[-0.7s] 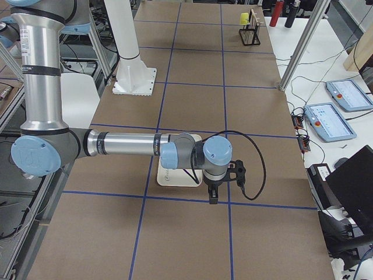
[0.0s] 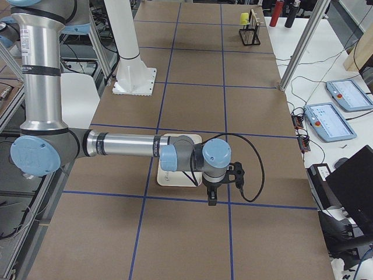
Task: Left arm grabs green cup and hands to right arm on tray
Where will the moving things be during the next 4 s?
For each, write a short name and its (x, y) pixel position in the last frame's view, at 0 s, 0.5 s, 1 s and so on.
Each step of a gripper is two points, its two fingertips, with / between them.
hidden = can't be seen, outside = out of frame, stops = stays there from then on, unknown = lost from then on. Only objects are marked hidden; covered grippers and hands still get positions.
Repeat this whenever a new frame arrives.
robot's right gripper: (210, 179)/(211, 200) (210, 179)/(211, 200) (212, 177)/(214, 198) (214, 173)/(217, 194) stops

